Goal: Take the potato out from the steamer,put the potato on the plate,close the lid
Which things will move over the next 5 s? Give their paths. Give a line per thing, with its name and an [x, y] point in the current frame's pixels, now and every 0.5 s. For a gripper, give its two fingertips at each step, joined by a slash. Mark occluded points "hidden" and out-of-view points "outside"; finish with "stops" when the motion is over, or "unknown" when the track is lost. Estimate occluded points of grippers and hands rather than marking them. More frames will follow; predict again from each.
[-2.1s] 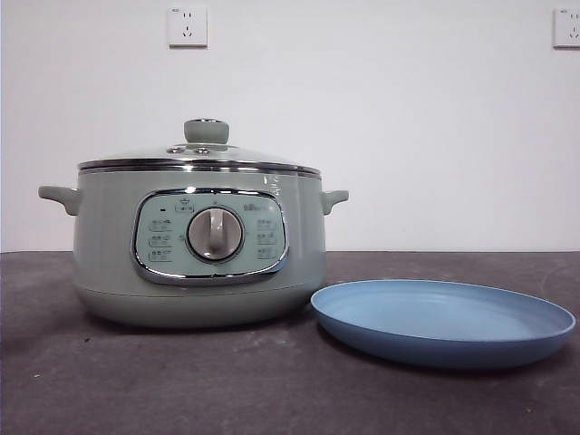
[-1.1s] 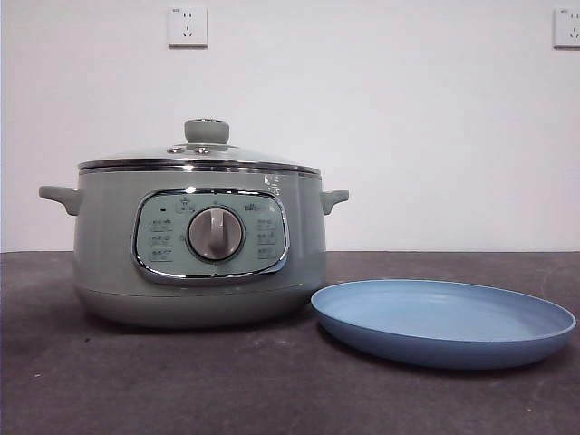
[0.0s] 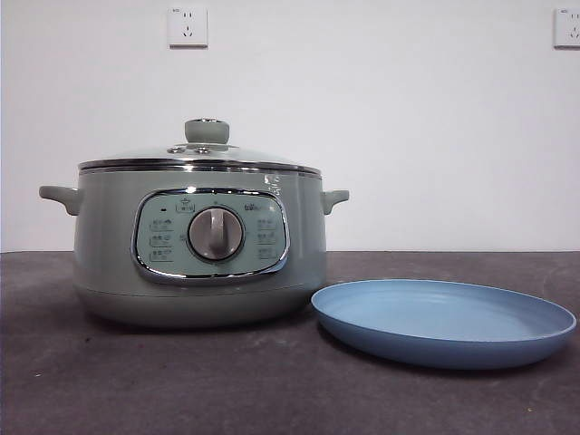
glass lid with green knob: [199, 152] [199, 152] [199, 152] [199, 152] [199, 152] [186, 127] [133, 32] hidden hidden hidden hidden
left gripper: outside [42, 20]/[82, 1] [141, 67]/[196, 31] [178, 117]/[235, 98] [186, 141]/[240, 132] [191, 139]/[229, 135] outside outside outside outside outside
right gripper: outside outside outside outside outside outside [426, 0]/[470, 11] [265, 0]/[330, 58] [180, 85]/[261, 130] [171, 180]/[255, 195] [188, 212]/[249, 217]

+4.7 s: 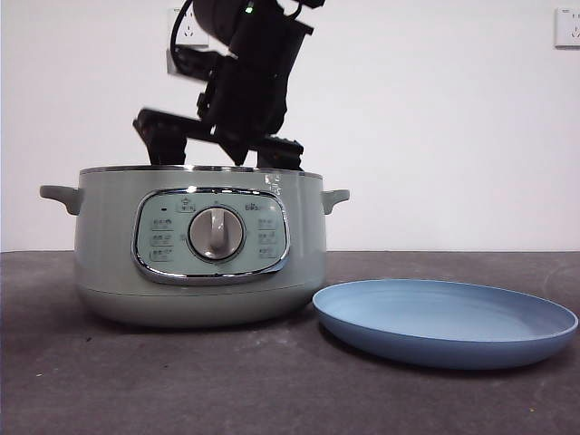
glass lid with green knob: hidden hidden hidden hidden hidden hidden [134, 33] [176, 107] [197, 146] [201, 152] [202, 153]
orange-brown potato: hidden hidden [259, 57] [417, 72] [441, 250] [445, 299] stops
left gripper: outside outside outside outside outside outside outside [184, 121]/[224, 118] [189, 129]/[227, 126] [193, 137]/[231, 135] outside
right gripper: [174, 204]/[258, 212] [195, 215]/[245, 219] [226, 51]/[287, 68] [383, 66]/[454, 62] [404, 239]/[479, 240] [408, 286]/[485, 288] [392, 214]/[476, 233] [497, 86]/[548, 103] [545, 30]/[578, 45] [547, 33]/[578, 49] [550, 55]/[578, 70]

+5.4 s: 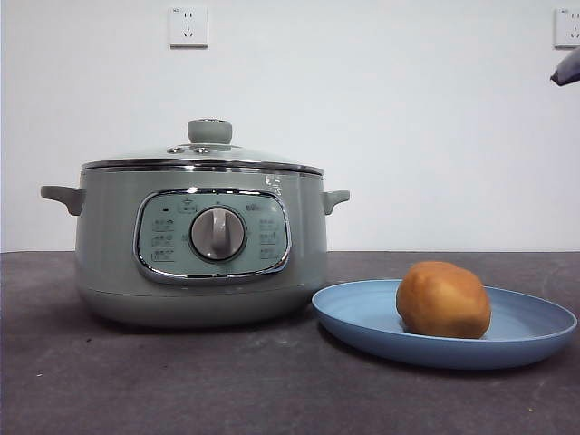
right gripper: [552, 79]/[578, 95] [549, 62]/[563, 78] [548, 58]/[559, 68] stops

